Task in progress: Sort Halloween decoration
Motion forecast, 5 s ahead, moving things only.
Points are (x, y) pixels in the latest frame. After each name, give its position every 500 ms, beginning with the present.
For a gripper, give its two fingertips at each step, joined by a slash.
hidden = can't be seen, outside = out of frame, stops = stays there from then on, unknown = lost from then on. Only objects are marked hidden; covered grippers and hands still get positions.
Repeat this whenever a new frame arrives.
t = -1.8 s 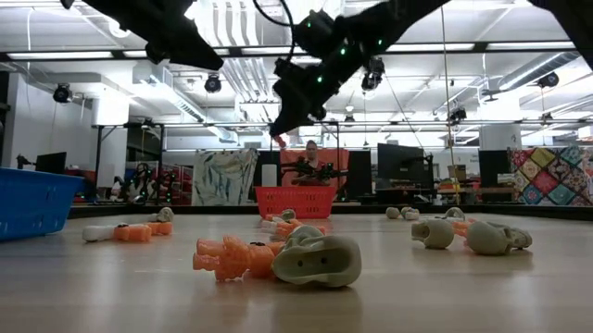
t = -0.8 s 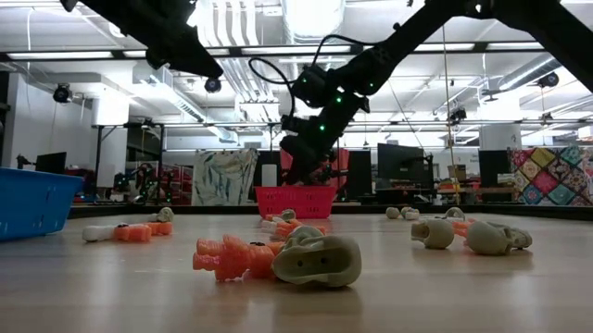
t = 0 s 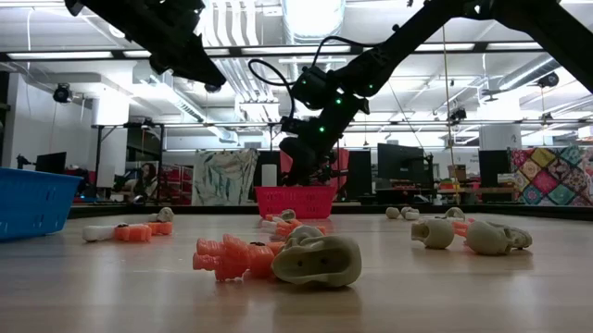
robot's left gripper: (221, 84)/(224, 82) (221, 84)/(224, 82) (221, 84)/(224, 82) (221, 84)/(224, 82) (220, 85)/(224, 82) (221, 94)/(225, 90) (222, 133)/(227, 131) (176, 173)/(182, 174) (167, 186)/(173, 188) (159, 189)/(171, 193) (159, 200)/(172, 204)
robot's right gripper: (290, 182)/(290, 182) (290, 182)/(290, 182) (288, 182)/(292, 182) (289, 166)/(292, 166) (329, 142)/(331, 143) (365, 125)/(366, 127) (346, 116)/(346, 120) (348, 124)/(349, 127) stops

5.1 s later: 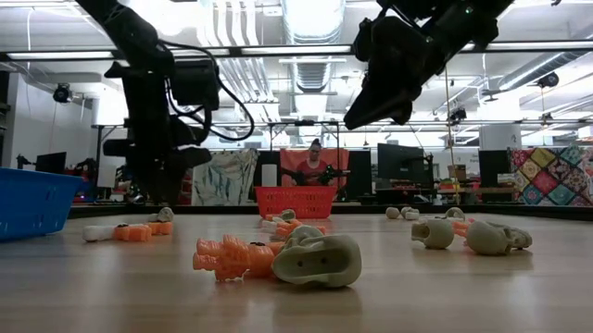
small toy skull: hidden hidden hidden (173, 212) (188, 211) (212, 211) (237, 210) (249, 210) (253, 210) stops
robot's left gripper: (160, 202)/(173, 205) (159, 210)/(173, 213) (160, 213)/(170, 215) (166, 212)/(170, 213) (211, 161)/(213, 160) (250, 107)/(251, 104) (258, 114)/(259, 111) (232, 146)/(233, 145) (228, 148)/(232, 146) (245, 160)/(247, 162) (248, 183)/(251, 185)
robot's right gripper: (346, 122)/(347, 125) (345, 121)/(346, 124) (345, 121)/(346, 124) (342, 117)/(343, 121) (338, 113)/(338, 116) (323, 95)/(323, 97) (301, 126)/(302, 123) (310, 132)/(312, 134) stops

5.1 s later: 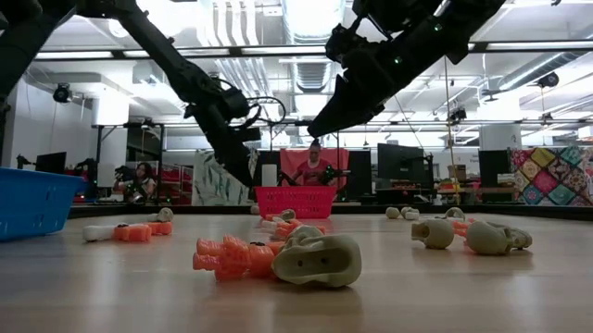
robot's left gripper: (248, 185)/(251, 187) (251, 200)/(253, 202) (254, 203)/(257, 206) (254, 205)/(256, 208) (254, 207)/(256, 209) (253, 208)/(255, 210) (252, 207)/(253, 209) (254, 196)/(255, 196) (264, 164)/(262, 163) (264, 164)/(260, 166) (253, 119)/(253, 117)
robot's right gripper: (310, 132)/(312, 134) (310, 132)/(312, 134) (310, 134)/(313, 136) (310, 134)/(313, 136) (310, 134)/(313, 136) (310, 134)/(313, 136) (310, 135)/(314, 137) (306, 121)/(314, 125) (295, 124)/(302, 127) (296, 134)/(303, 137) (282, 162)/(287, 164)

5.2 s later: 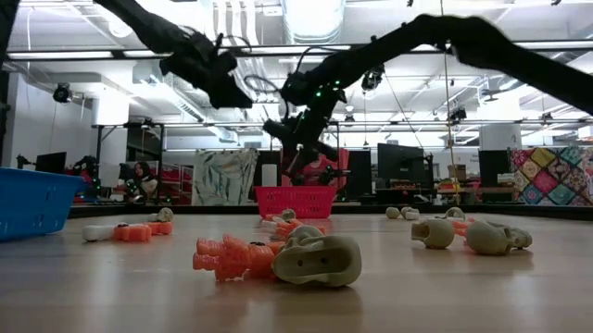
small toy skull: hidden hidden hidden hidden hidden hidden hidden (376, 90) (468, 56) hidden hidden
robot's left gripper: (250, 105)/(251, 101) (242, 75)/(243, 71) (243, 77)/(243, 74) (243, 77)/(243, 74) (243, 77)/(243, 74) (243, 78)/(243, 75) (245, 70)/(245, 65) (256, 60)/(253, 52) (279, 60)/(276, 53) (294, 73)/(293, 66) (291, 102)/(291, 98)
robot's right gripper: (284, 170)/(290, 172) (278, 178)/(291, 182) (278, 197)/(291, 200) (278, 198)/(292, 201) (280, 213)/(293, 215) (282, 210)/(287, 210) (297, 156)/(301, 158) (343, 74)/(346, 77) (495, 69)/(497, 74) outside outside

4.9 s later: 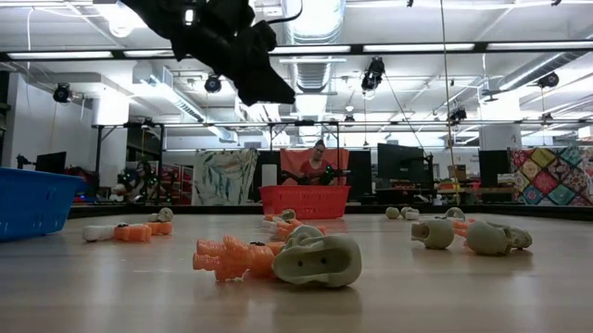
robot's left gripper: (292, 100)/(292, 95) (292, 104)/(293, 100) (306, 127)/(306, 126) (312, 186)/(312, 186) (302, 187)/(302, 187) (292, 185)/(292, 185) (299, 127)/(299, 127) (290, 91)/(290, 91) (275, 65)/(275, 65) (262, 16)/(262, 16) (263, 13)/(263, 13)
robot's right gripper: outside outside outside outside outside outside (591, 140)/(590, 147) (498, 134)/(501, 139) (441, 144)/(443, 148) (436, 190)/(434, 189) (436, 218)/(425, 214)

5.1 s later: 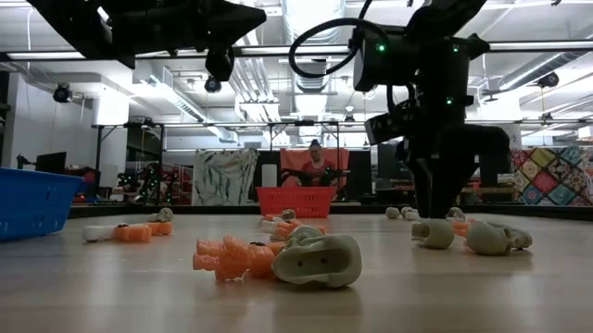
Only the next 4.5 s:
small toy skull: (440, 224) (438, 223) (435, 223) (389, 191) (307, 143) (241, 95) (174, 82) (107, 69) (62, 67) (40, 110)
robot's left gripper: (263, 15)/(263, 15) (263, 15)/(263, 15) (263, 14)/(263, 14) outside outside outside outside outside outside outside
robot's right gripper: (435, 221)/(425, 216) (434, 230)/(428, 227) (429, 227)/(427, 226) (389, 193)/(388, 192) (303, 138)/(303, 139) (246, 91)/(246, 92) (194, 65)/(194, 66) (110, 62)/(111, 63) (65, 62)/(67, 63) (43, 89)/(45, 90)

